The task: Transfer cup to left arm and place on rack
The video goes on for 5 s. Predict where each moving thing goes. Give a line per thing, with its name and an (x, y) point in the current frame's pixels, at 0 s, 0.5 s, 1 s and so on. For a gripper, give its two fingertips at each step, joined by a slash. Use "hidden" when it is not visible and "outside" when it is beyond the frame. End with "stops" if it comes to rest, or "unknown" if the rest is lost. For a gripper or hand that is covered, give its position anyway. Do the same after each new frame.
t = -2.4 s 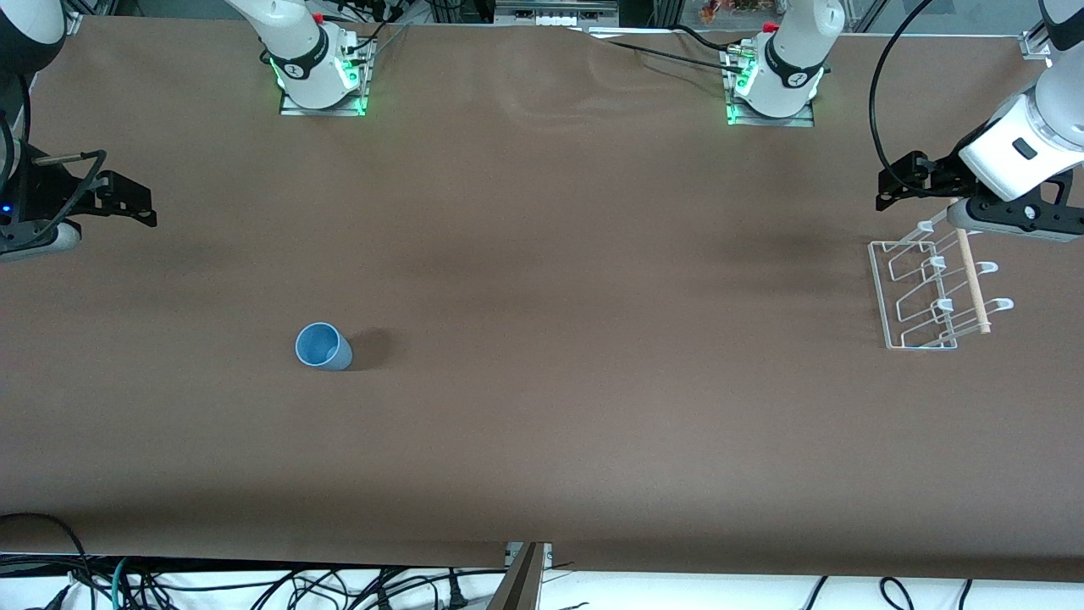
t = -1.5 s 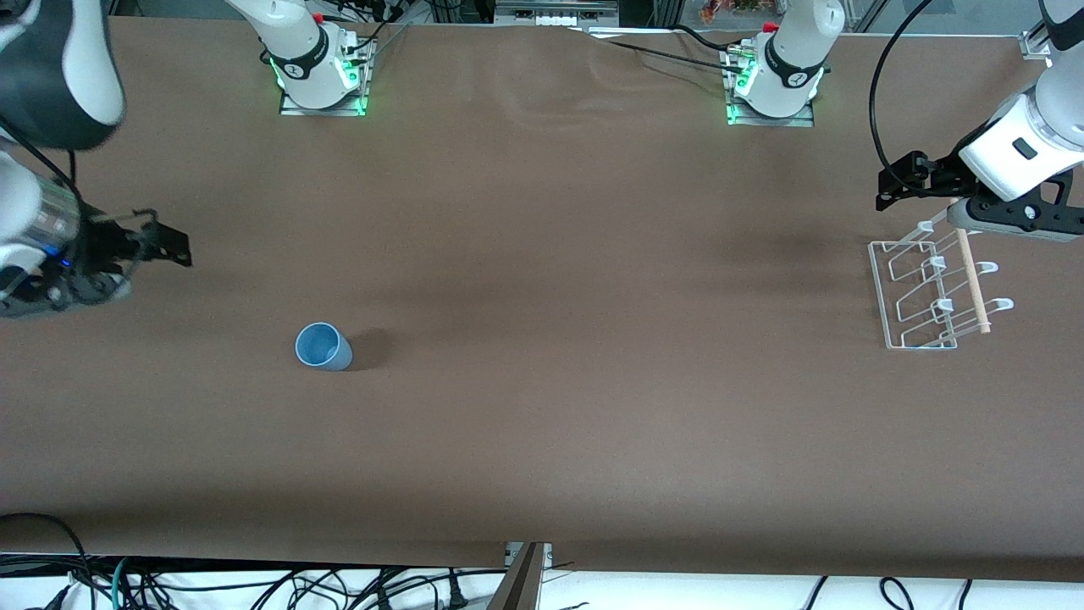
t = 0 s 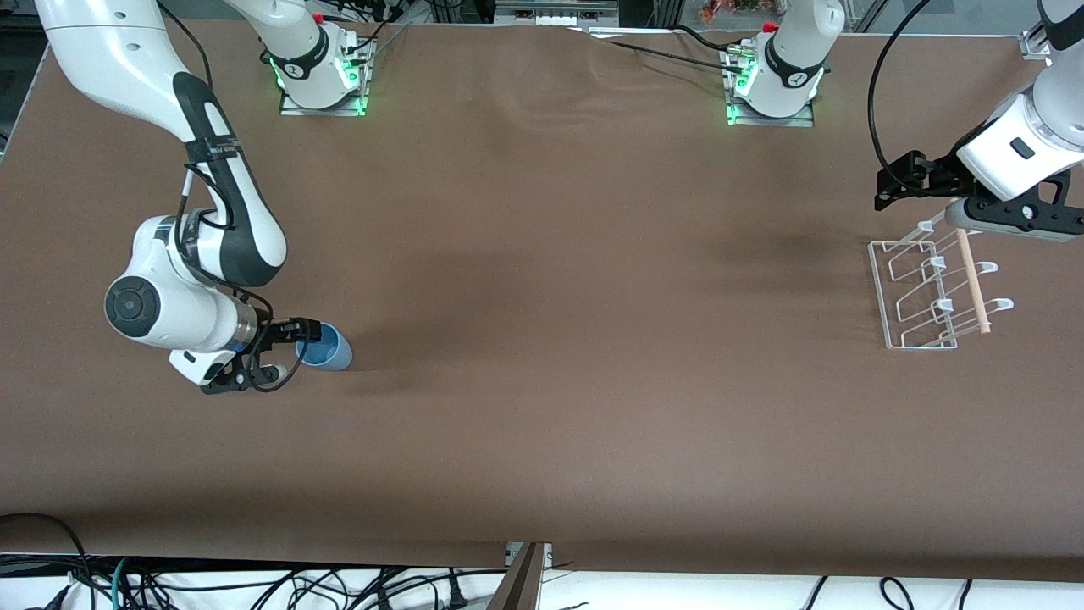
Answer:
blue cup: (323, 347) (326, 341) (340, 342) (386, 355) (451, 359) (534, 345) (599, 303) (630, 277) (636, 273) (648, 272) (665, 271)
robot's left gripper: (877, 204)/(942, 214) (877, 203)/(941, 214) (866, 195)/(930, 206) (838, 204)/(898, 217) (787, 218)/(836, 249) (706, 227)/(738, 276) (660, 252)/(672, 310) (642, 260)/(642, 318) (636, 258)/(633, 308) (634, 263)/(631, 303) (650, 257)/(646, 298)
robot's right gripper: (270, 345)/(315, 336) (288, 338)/(310, 334) (298, 341)/(301, 340) (331, 358)/(334, 358) (435, 355)/(438, 355) (508, 340)/(510, 341) (584, 288)/(586, 289) (607, 265)/(610, 266) (616, 259)/(619, 260) (614, 258)/(621, 262) (546, 274)/(579, 299)

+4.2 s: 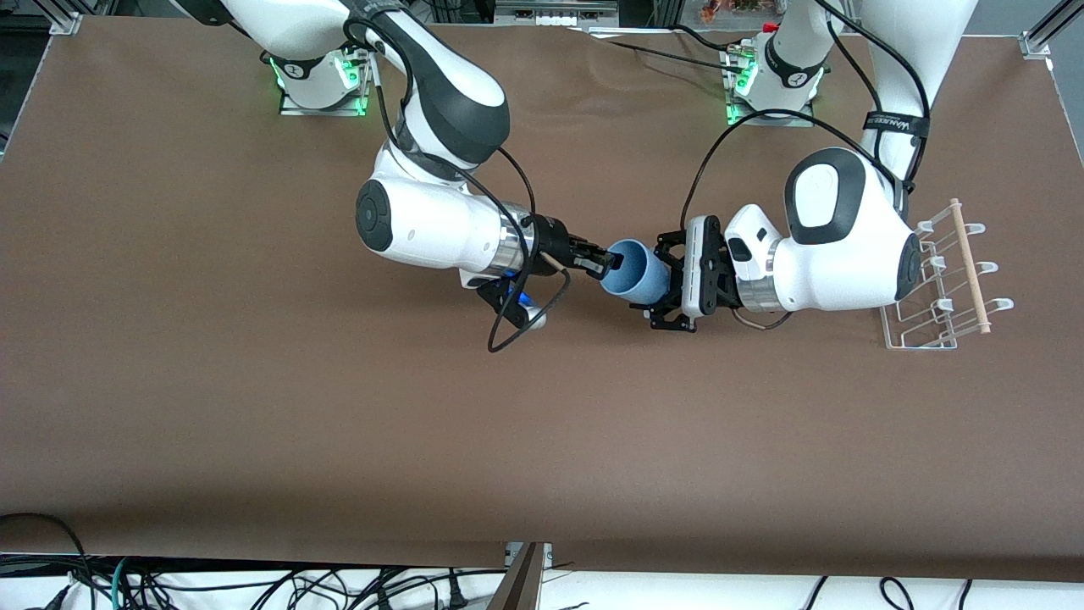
blue cup: (637, 273) (654, 272) (671, 271) (756, 258) hidden hidden (969, 220) (955, 232) (959, 239) (940, 255) (908, 276)
robot's left gripper: (634, 263)/(631, 304) (635, 260)/(631, 301) (676, 257)/(672, 298) (772, 233)/(776, 274) (899, 211)/(914, 251) (1012, 185)/(1045, 222) (965, 201)/(993, 233) (964, 211)/(987, 240) (974, 223)/(996, 252) (967, 225)/(991, 257) (954, 222)/(995, 257)
robot's right gripper: (616, 259)/(619, 261) (605, 258)/(623, 268) (495, 281)/(533, 306) (327, 300)/(378, 308) (167, 298)/(232, 295) (88, 260)/(161, 263) (89, 238)/(159, 243) (109, 237)/(177, 244) stops

